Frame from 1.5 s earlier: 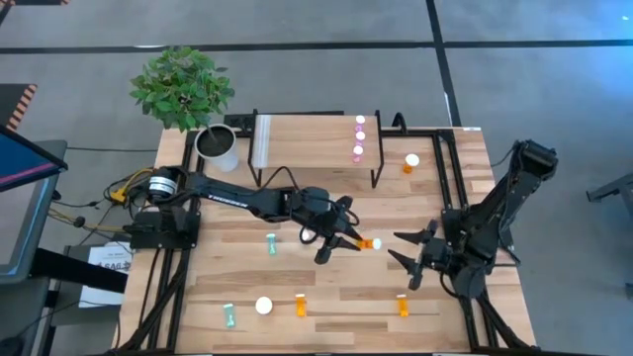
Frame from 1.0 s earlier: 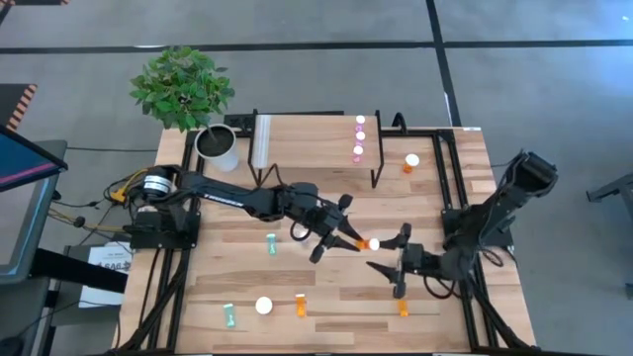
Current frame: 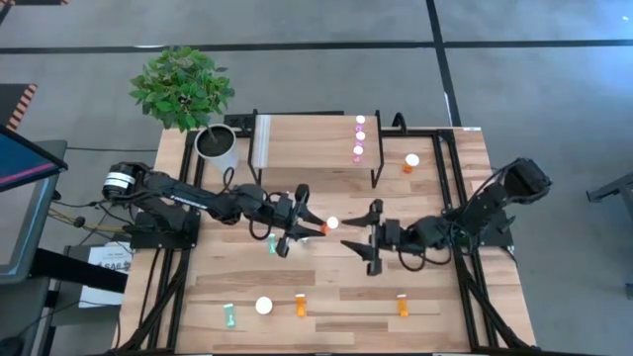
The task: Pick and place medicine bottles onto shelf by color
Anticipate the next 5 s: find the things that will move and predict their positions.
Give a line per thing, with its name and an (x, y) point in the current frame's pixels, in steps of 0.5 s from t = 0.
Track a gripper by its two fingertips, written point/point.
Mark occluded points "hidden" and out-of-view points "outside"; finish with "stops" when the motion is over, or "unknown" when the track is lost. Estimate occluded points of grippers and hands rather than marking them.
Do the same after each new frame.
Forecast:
robot's left gripper: (327, 228)/(325, 234) (328, 226)/(326, 232) (328, 225)/(326, 232) (328, 226)/(326, 233) (327, 230)/(325, 237) (327, 231)/(325, 238) (328, 228)/(325, 240) (313, 210)/(310, 230) (324, 213)/(320, 233) (326, 214)/(323, 235) (326, 218)/(324, 233)
robot's right gripper: (339, 239)/(341, 219) (335, 239)/(335, 220) (331, 235)/(331, 216) (325, 235)/(325, 216) (320, 238)/(321, 219) (321, 237)/(321, 225) (320, 235)/(320, 226) stops

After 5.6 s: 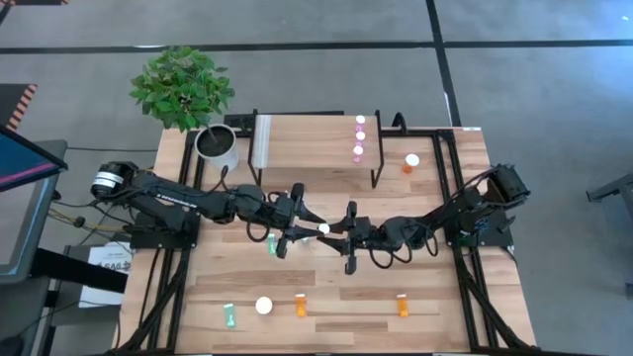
orange bottle with white cap: (323, 232) (323, 232) (323, 232) (323, 232) (323, 230) (323, 225) (322, 204) (321, 164) (323, 138) (329, 124) (331, 119)
robot's left gripper: (326, 223)/(324, 231) (326, 220)/(323, 234) (329, 219)/(327, 234) (329, 220)/(327, 234) (328, 225)/(327, 232) (329, 223)/(327, 230) (326, 195)/(326, 202) (325, 153)/(326, 160) (325, 131)/(327, 137) (330, 113)/(333, 118) (331, 108)/(335, 113)
robot's right gripper: (317, 237)/(317, 228) (317, 237)/(317, 228) (316, 236)/(317, 228) (316, 236)/(317, 228) (316, 237)/(317, 228) (317, 246)/(318, 227) (335, 244)/(339, 225) (352, 240)/(359, 221) (355, 245)/(361, 225) (359, 243)/(365, 223) (373, 235)/(377, 217)

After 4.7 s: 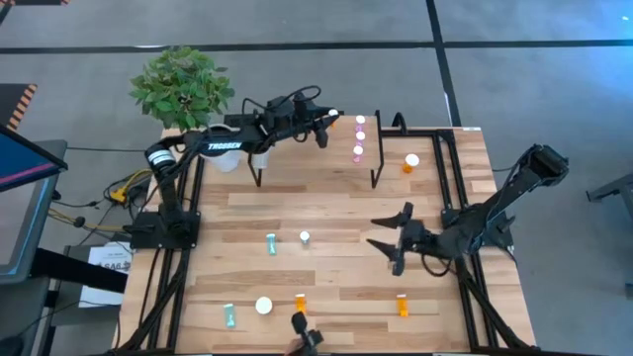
robot's left gripper: (334, 110)/(338, 115) (334, 112)/(337, 116) (329, 115)/(332, 120) (331, 117)/(335, 123) (330, 118)/(336, 124) (327, 119)/(335, 128) (314, 143)/(320, 156) (289, 227)/(291, 244) (281, 242)/(283, 261) (290, 234)/(291, 253) (292, 235)/(293, 253)
robot's right gripper: (368, 238)/(372, 219) (373, 235)/(377, 217) (373, 236)/(376, 217) (373, 234)/(376, 216) (373, 234)/(376, 216) (373, 234)/(376, 216) (373, 234)/(376, 216) (373, 235)/(375, 216) (376, 260)/(377, 243) (383, 296)/(394, 286) (398, 306)/(413, 299)

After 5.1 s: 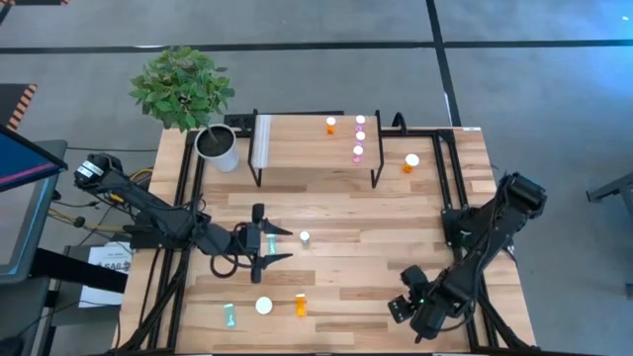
orange bottle with white cap: hidden (402, 305) (403, 304) (373, 281) (345, 257) (328, 245) (329, 238) stops
robot's left gripper: (293, 236)/(292, 255) (292, 237)/(292, 256) (292, 237)/(292, 256) (294, 230)/(295, 248) (295, 221)/(298, 238) (296, 216)/(298, 233) (315, 219)/(316, 236) (326, 224)/(325, 241) (335, 225)/(334, 243) (335, 227)/(334, 239) (334, 231)/(334, 238)
robot's right gripper: (398, 308)/(413, 302) (397, 312)/(411, 306) (397, 307)/(404, 304) (370, 286)/(375, 280) (341, 261)/(345, 253) (321, 253)/(324, 244) (327, 244)/(327, 235) stops

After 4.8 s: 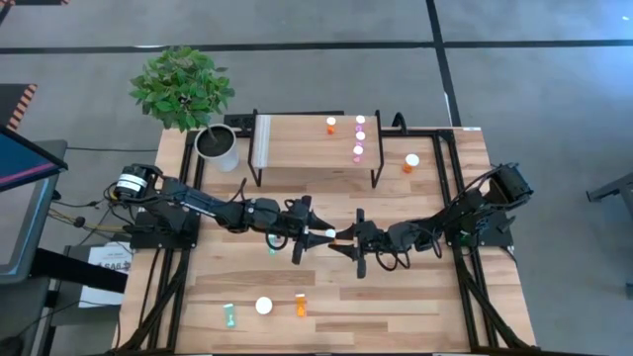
orange bottle with white cap: (331, 237) (331, 234) (331, 230) (326, 212) (320, 172) (320, 144) (334, 147) (332, 146) (332, 143) stops
robot's left gripper: (335, 230)/(334, 239) (334, 231)/(334, 238) (334, 228)/(334, 235) (330, 211)/(330, 218) (319, 154)/(321, 161) (320, 136)/(323, 143) (337, 139)/(340, 146) (333, 140)/(337, 146) (332, 134)/(336, 140) stops
robot's right gripper: (327, 245)/(328, 237) (327, 243)/(328, 235) (327, 248)/(328, 233) (328, 253)/(329, 235) (328, 252)/(328, 234) (326, 245)/(327, 227) (328, 252)/(328, 234) (330, 259)/(329, 240) stops

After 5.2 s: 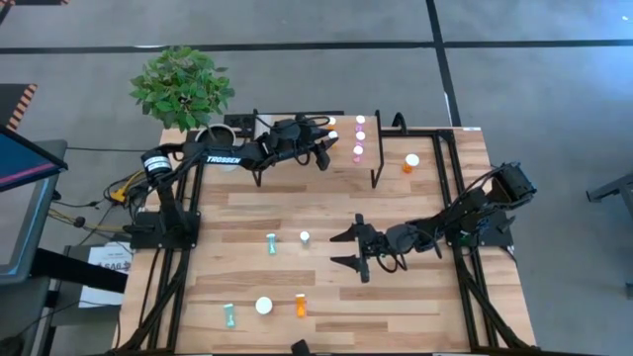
orange bottle with white cap: (301, 306) (301, 306) (301, 306) (301, 306) (301, 306) (301, 306) (301, 306) (301, 306) hidden hidden (318, 303)
robot's left gripper: (333, 134)/(337, 140) (332, 136)/(336, 142) (331, 139)/(335, 146) (319, 138)/(326, 150) (309, 179)/(315, 195) (295, 216)/(300, 235) (282, 225)/(286, 244) (276, 231)/(278, 249) stops
robot's right gripper: (329, 257)/(329, 239) (329, 256)/(329, 238) (329, 256)/(329, 238) (329, 256)/(329, 238) (329, 257)/(329, 238) (323, 265)/(325, 247) (312, 285)/(318, 266) (295, 306)/(302, 287) (310, 303)/(318, 286) (324, 301)/(330, 283) (326, 301)/(330, 285)

